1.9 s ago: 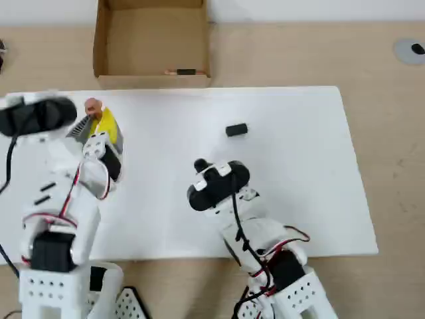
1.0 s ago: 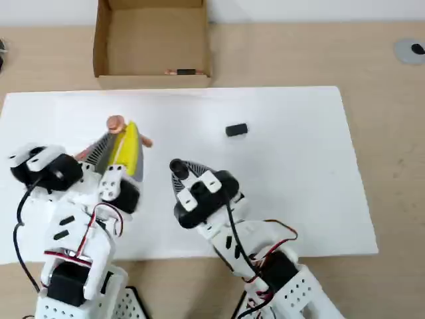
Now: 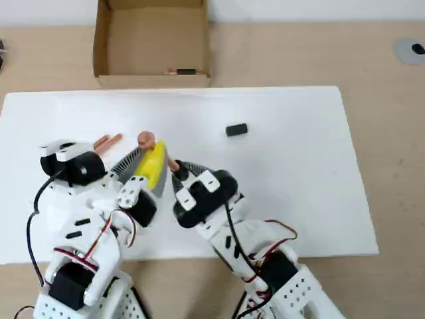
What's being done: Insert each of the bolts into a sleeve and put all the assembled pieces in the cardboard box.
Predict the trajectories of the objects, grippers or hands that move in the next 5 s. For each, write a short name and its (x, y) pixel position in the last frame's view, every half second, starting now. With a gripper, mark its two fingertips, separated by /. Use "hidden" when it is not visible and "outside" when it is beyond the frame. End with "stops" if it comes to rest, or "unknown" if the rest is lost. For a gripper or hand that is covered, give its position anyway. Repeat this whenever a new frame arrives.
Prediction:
copper-coloured bolt: (161, 153) (163, 152) (168, 158) (172, 171) (178, 178) (187, 179) (195, 178) (207, 169) hidden hidden hidden
black sleeve: (180, 170) (180, 170) (180, 171) (180, 173) (180, 175) (181, 173) (188, 170) (201, 161) hidden hidden hidden
left gripper: (142, 146)/(161, 140) (145, 145)/(164, 140) (151, 149)/(170, 146) (154, 160)/(174, 159) (156, 168)/(176, 170) (150, 175)/(177, 186) (130, 172)/(158, 183) (69, 154)/(89, 149) (34, 152)/(52, 146) (37, 144)/(50, 139) (59, 154)/(73, 149)
right gripper: (173, 175)/(187, 163) (173, 175)/(186, 163) (174, 176)/(186, 164) (174, 177)/(186, 165) (173, 179)/(186, 166) (174, 177)/(188, 164) (179, 172)/(194, 159) (203, 145)/(217, 133) (217, 95)/(230, 87) (189, 47)/(198, 35) (172, 45)/(179, 33)

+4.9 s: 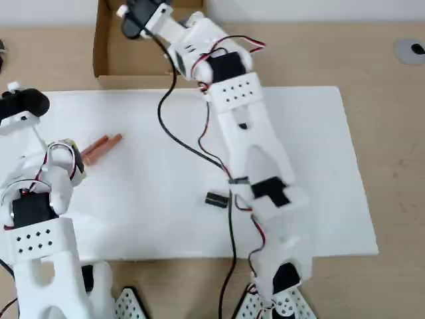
copper-coloured bolt: hidden hidden (177, 56) hidden hidden (181, 72) stops
black sleeve: hidden hidden (173, 55) hidden hidden (174, 72) stops
left gripper: (58, 153)/(72, 148) (63, 157)/(78, 153) (67, 160)/(83, 157) (68, 161)/(84, 159) (68, 161)/(84, 159) (68, 161)/(83, 157) (68, 160)/(81, 150) (68, 159)/(79, 143) (72, 160)/(82, 140) (79, 163)/(88, 142) (82, 163)/(90, 140)
right gripper: (171, 43)/(179, 31) (173, 52)/(178, 39) (173, 61)/(176, 48) (173, 70)/(177, 50) (176, 66)/(182, 42) (182, 77)/(190, 51) (195, 112)/(203, 87) (208, 148)/(216, 122) (207, 178)/(214, 152) (193, 193)/(198, 168) (199, 199)/(205, 174)

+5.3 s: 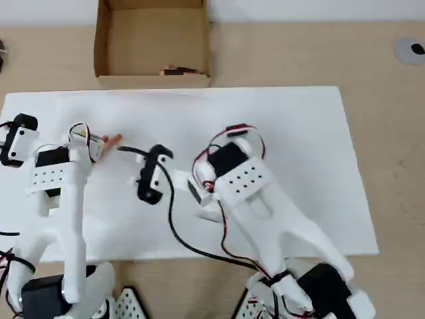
right gripper: (207, 205)/(214, 181) (210, 207)/(218, 182) (213, 207)/(222, 183) (212, 210)/(219, 185) (210, 210)/(218, 185) (208, 210)/(215, 185) (208, 209)/(214, 185) (211, 208)/(216, 186) (214, 209)/(219, 190) (214, 207)/(218, 193) (211, 199)/(215, 185)

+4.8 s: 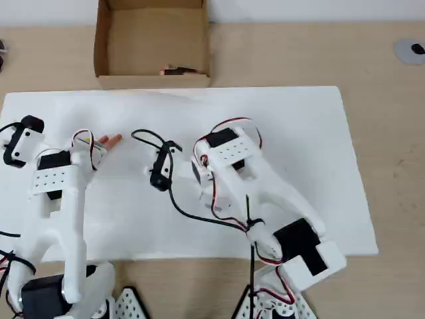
copper-coloured bolt: (103, 150) (103, 150) (103, 150) (103, 150) (103, 150) (104, 151) (104, 149) (103, 144) (102, 139) (84, 130) (105, 127)
copper-coloured bolt: (88, 150) (88, 150) (88, 150) (88, 150) (88, 150) (85, 144) (83, 140) (83, 140) (84, 140) (84, 140) hidden
black sleeve: hidden hidden (216, 187) (215, 193) (213, 198) (213, 198) (213, 197) (212, 194) (211, 191) hidden hidden
left gripper: (85, 165)/(92, 143) (85, 165)/(92, 143) (87, 164)/(98, 142) (86, 164)/(90, 139) (85, 165)/(80, 138) (87, 165)/(82, 143) (87, 158)/(86, 142) (86, 148)/(87, 135) (84, 138)/(88, 128) (72, 123)/(82, 115) (93, 116)/(105, 110)
right gripper: (212, 206)/(216, 193) (209, 187)/(213, 174) (212, 193)/(218, 179) (213, 201)/(219, 187) (211, 205)/(217, 192) (211, 205)/(217, 192) (211, 204)/(217, 191) (210, 201)/(216, 188) (209, 199)/(215, 185) (227, 183)/(236, 169) (223, 175)/(235, 161)

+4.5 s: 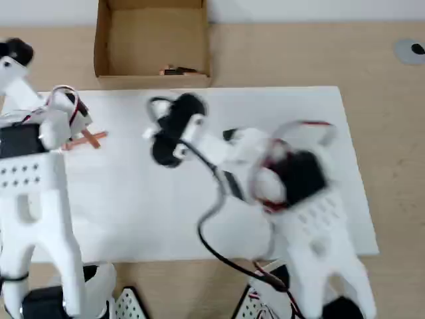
copper-coloured bolt: (84, 130) (105, 127) (127, 125) (124, 122) (86, 116) (118, 120) (152, 126) (145, 119) (144, 127) (147, 132) (150, 136)
black sleeve: hidden hidden hidden (215, 150) (195, 142) (181, 153) (181, 157) (183, 163) (175, 160) (164, 159) (165, 159)
left gripper: (72, 123)/(82, 115) (93, 116)/(105, 110) (115, 108)/(129, 104) (109, 103)/(123, 99) (61, 103)/(73, 95) (100, 108)/(114, 101) (138, 111)/(153, 107) (127, 108)/(144, 102) (123, 119)/(141, 110) (125, 125)/(145, 117) (130, 127)/(150, 121)
right gripper: (227, 183)/(236, 169) (223, 175)/(235, 161) (219, 167)/(234, 152) (209, 159)/(224, 144) (189, 150)/(203, 136) (175, 160)/(189, 146) (175, 164)/(189, 150) (178, 171)/(191, 158) (170, 168)/(183, 154) (158, 166)/(172, 151) (157, 166)/(172, 151)

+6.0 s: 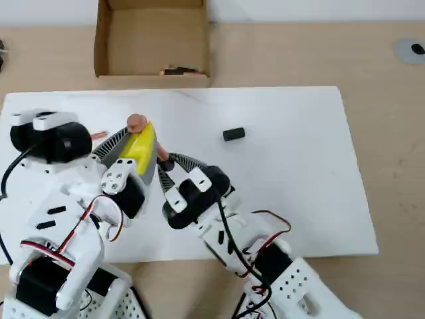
copper-coloured bolt: (150, 140) (151, 143) (152, 144) (154, 148) (152, 156) (150, 159) (148, 154) (146, 150) (147, 150) (150, 150) (151, 150)
left gripper: (131, 127)/(150, 122) (132, 128)/(151, 124) (134, 129)/(153, 126) (136, 135)/(156, 132) (134, 149)/(154, 148) (132, 156)/(152, 155) (130, 151)/(149, 150) (128, 147)/(145, 145) (130, 146)/(147, 144) (133, 146)/(150, 145) (135, 146)/(151, 145)

